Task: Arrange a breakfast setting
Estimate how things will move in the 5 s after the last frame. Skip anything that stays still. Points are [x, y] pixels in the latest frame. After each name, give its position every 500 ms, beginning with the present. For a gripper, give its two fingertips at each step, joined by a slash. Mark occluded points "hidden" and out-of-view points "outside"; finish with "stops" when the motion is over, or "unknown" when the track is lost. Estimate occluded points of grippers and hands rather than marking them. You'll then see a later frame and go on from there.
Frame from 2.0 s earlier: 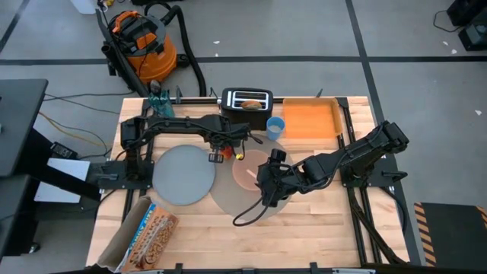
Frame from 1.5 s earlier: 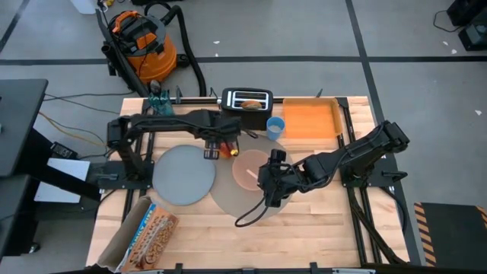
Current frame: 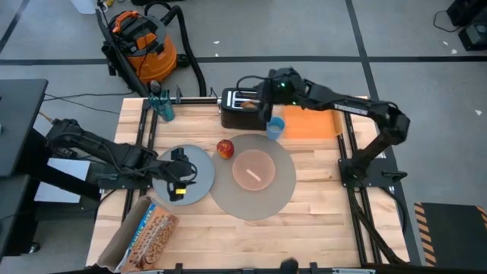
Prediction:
bagel half: [251, 107] [251, 107] [251, 106] [251, 103] [249, 120] [247, 130] [247, 132] [247, 133] [248, 133] [247, 141] [241, 167]
blue-gray plate: [183, 175] [183, 175] [183, 175] [183, 175] [183, 175] [185, 177] [189, 184] [190, 186] [192, 187] [197, 190] [198, 190]
robot's left gripper: [196, 173]/[196, 182] [197, 171]/[198, 180] [200, 170]/[201, 180] [194, 170]/[195, 179] [197, 178]/[198, 184] [202, 186]/[203, 189] [210, 197]/[210, 200] [214, 204]/[214, 207] [214, 201]/[214, 205] [223, 208]/[222, 212] [219, 185]/[220, 192]
robot's right gripper: [249, 102]/[253, 88] [248, 108]/[249, 98] [248, 106]/[248, 102] [250, 95]/[250, 93] [250, 118]/[250, 115] [248, 131]/[248, 128] [249, 132]/[249, 129] [249, 133]/[249, 130] [250, 133]/[250, 130] [250, 140]/[249, 138] [242, 171]/[242, 169]

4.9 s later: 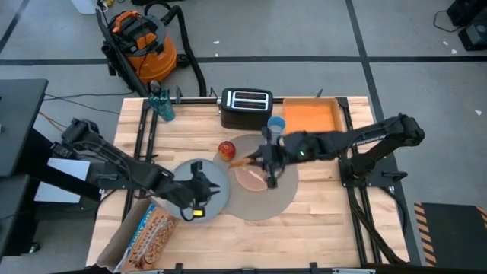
bagel half: [241, 164] [240, 182] [239, 180] [229, 179] [209, 185] [200, 188] [200, 188] [202, 188] stops
robot's left gripper: [219, 186]/[219, 191] [232, 180]/[233, 193] [237, 182]/[237, 190] [231, 183]/[231, 185] [200, 190]/[200, 192] [194, 193]/[194, 194] [191, 187]/[192, 193] [187, 186]/[189, 192] [191, 178]/[193, 187] [203, 171]/[204, 181] [195, 131]/[202, 138]
robot's right gripper: [242, 164]/[242, 161] [243, 180]/[243, 177] [241, 178]/[241, 175] [243, 179]/[244, 166] [248, 178]/[250, 158] [246, 182]/[247, 162] [246, 182]/[247, 162] [246, 182]/[247, 162] [248, 187]/[248, 167] [251, 187]/[252, 168] [254, 192]/[255, 174]

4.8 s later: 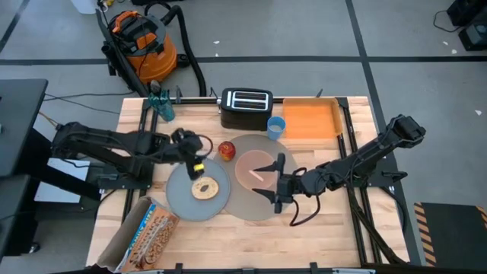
orange cereal box: [140, 239] [140, 239] [140, 239] [140, 239] [140, 239] [140, 239] [141, 246] [142, 252] [156, 250] [178, 242] [201, 234]
robot's left gripper: [201, 147]/[206, 156] [182, 117]/[191, 123] [185, 139]/[193, 146] [172, 194]/[174, 204] [143, 204]/[147, 210] [124, 207]/[132, 214] [131, 218]/[135, 224] [138, 238]/[138, 238] [151, 239]/[151, 240] [165, 237]/[165, 237] [178, 222]/[178, 222]
robot's right gripper: [252, 189]/[253, 170] [258, 198]/[258, 180] [264, 205]/[263, 187] [262, 199]/[262, 181] [262, 201]/[262, 183] [257, 196]/[258, 178] [260, 211]/[256, 193] [261, 215]/[256, 197] [255, 227]/[249, 207] [242, 238]/[236, 219] [245, 244]/[235, 224]

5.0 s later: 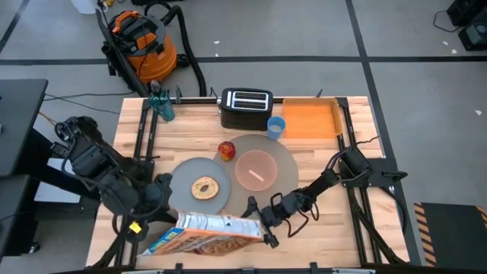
orange cereal box: [201, 234] [203, 229] [204, 223] [206, 217] [238, 188] [266, 166] [285, 156] [292, 154] [289, 156] [283, 158] [278, 159]
robot's left gripper: [178, 222]/[178, 222] [179, 212]/[179, 212] [182, 209]/[182, 210] [182, 205]/[180, 211] [174, 191]/[171, 203] [184, 181]/[185, 192] [192, 179]/[195, 188] [196, 176]/[199, 185] stops
robot's right gripper: [245, 244]/[235, 224] [244, 236]/[236, 214] [237, 230]/[231, 212] [235, 223]/[231, 210] [261, 205]/[259, 192] [294, 179]/[292, 168] [309, 172]/[307, 161] [322, 164]/[319, 152] [316, 164]/[314, 151] [314, 166]/[312, 153] [310, 165]/[308, 152]

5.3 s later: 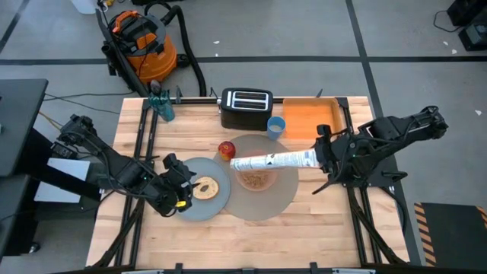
orange cereal box: [275, 161] [270, 160] [272, 157] [274, 154] [268, 161] [275, 156] [273, 158] [276, 154] [279, 151] [288, 152] [302, 151]
robot's left gripper: [197, 174]/[200, 183] [196, 174]/[200, 183] [196, 174]/[200, 183] [196, 174]/[200, 183] [196, 174]/[200, 183] [196, 174]/[200, 183] [197, 174]/[200, 184] [202, 178]/[205, 187] [204, 181]/[207, 191] [205, 197]/[208, 207] [228, 192]/[236, 205]
robot's right gripper: [308, 166]/[305, 154] [304, 166]/[301, 153] [300, 168]/[297, 155] [306, 160]/[304, 147] [300, 165]/[297, 153] [311, 158]/[308, 146] [306, 160]/[304, 148] [305, 163]/[301, 150] [309, 157]/[307, 144] [319, 159]/[316, 147] [329, 159]/[326, 147]

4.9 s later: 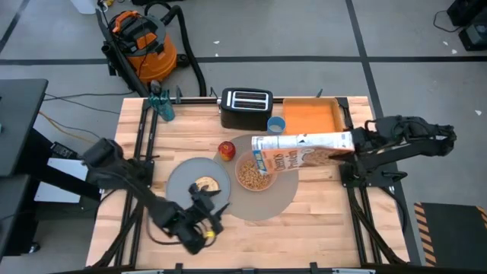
orange cereal box: [301, 151] [308, 147] [310, 143] [308, 146] [307, 148] [304, 151] [290, 158] [270, 166] [246, 201] [212, 246] [174, 254]
robot's left gripper: [221, 190]/[229, 202] [244, 192]/[249, 207] [217, 171]/[220, 191] [230, 168]/[235, 185] [256, 162]/[259, 180] [283, 154]/[285, 174] [283, 157]/[284, 167] [259, 166]/[259, 168] [225, 197]/[225, 197] [202, 235]/[201, 236] [167, 235]/[166, 235]
robot's right gripper: [328, 159]/[325, 147] [332, 157]/[329, 145] [334, 156]/[331, 144] [335, 156]/[331, 143] [326, 162]/[322, 149] [324, 166]/[319, 153] [308, 170]/[303, 155] [295, 177]/[290, 158] [302, 182]/[295, 161] [289, 184]/[285, 163] [274, 179]/[275, 159]

